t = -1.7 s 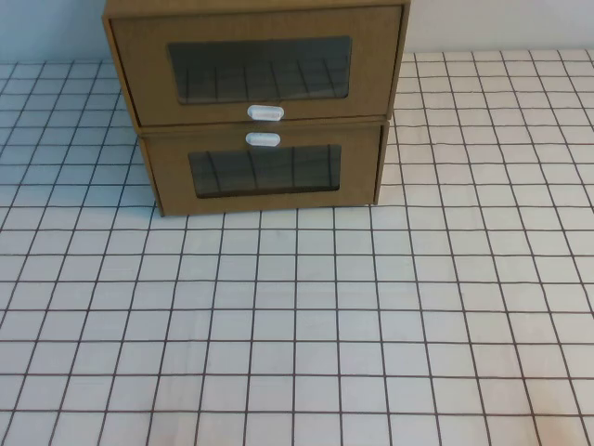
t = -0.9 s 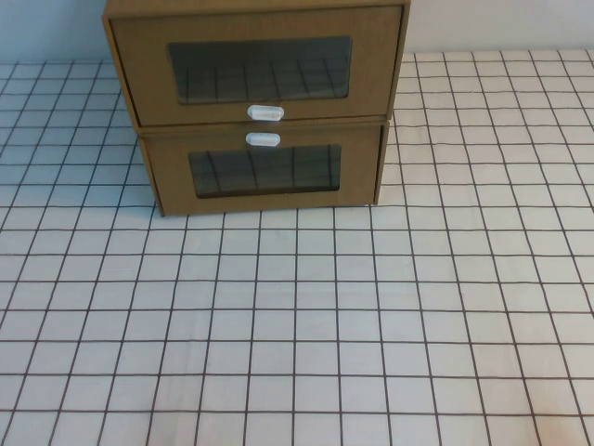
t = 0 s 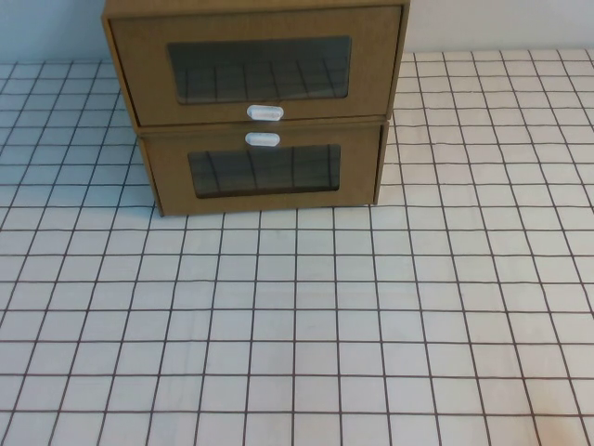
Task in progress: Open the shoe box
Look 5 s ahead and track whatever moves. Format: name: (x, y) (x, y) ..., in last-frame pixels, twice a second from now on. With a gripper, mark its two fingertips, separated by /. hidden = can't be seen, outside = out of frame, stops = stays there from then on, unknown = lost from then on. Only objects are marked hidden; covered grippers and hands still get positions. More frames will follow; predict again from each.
left gripper: outside outside (80, 29)/(82, 46) outside (208, 0)/(215, 1) (208, 0)/(215, 1) (209, 0)/(216, 1) (210, 0)/(218, 1) (212, 0)/(219, 1) stops
right gripper: outside outside outside outside outside outside outside (445, 210)/(450, 229) (403, 194)/(405, 214) (332, 168)/(331, 190) (274, 144)/(270, 168)

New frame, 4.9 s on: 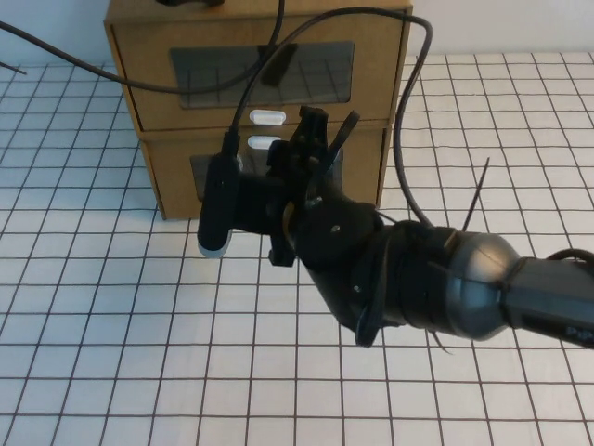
brown cardboard shoe box drawer with window and white handle: (262, 72) (262, 75) (263, 79) (264, 81) (264, 81) (264, 81) (264, 81) (264, 83) (265, 88) (263, 104) (265, 126)
left gripper: (215, 0)/(222, 3) (218, 2)/(223, 7) (220, 5)/(225, 11) (222, 6)/(227, 13) (223, 7)/(227, 13) (223, 7)/(228, 13) (224, 7)/(229, 14) (225, 7)/(229, 15) (226, 7)/(230, 14) (222, 1)/(227, 7) (221, 1)/(227, 7)
right gripper: (275, 148)/(271, 171) (270, 128)/(267, 157) (266, 108)/(263, 143) (263, 109)/(261, 146) (265, 117)/(263, 147) (268, 119)/(266, 141) (268, 119)/(266, 135) (267, 124)/(266, 134) (265, 133)/(265, 142) (271, 185)/(269, 194) (282, 231)/(280, 241)

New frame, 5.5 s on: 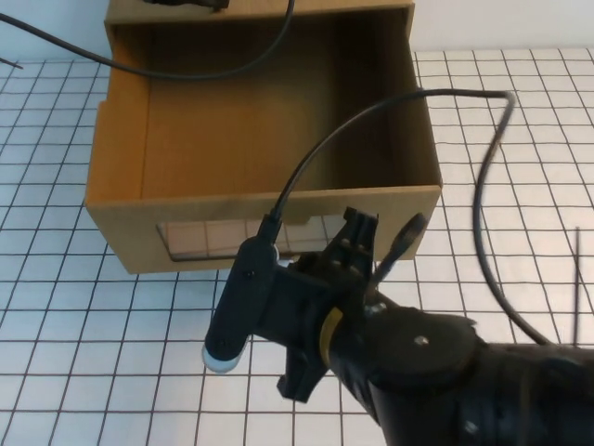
left gripper: (221, 1)/(226, 7) outside outside outside outside outside (2, 360)/(8, 365) (2, 360)/(8, 365) (2, 360)/(8, 365) outside outside
right gripper: (295, 262)/(292, 273) (384, 186)/(381, 208) outside outside outside outside outside outside outside outside outside

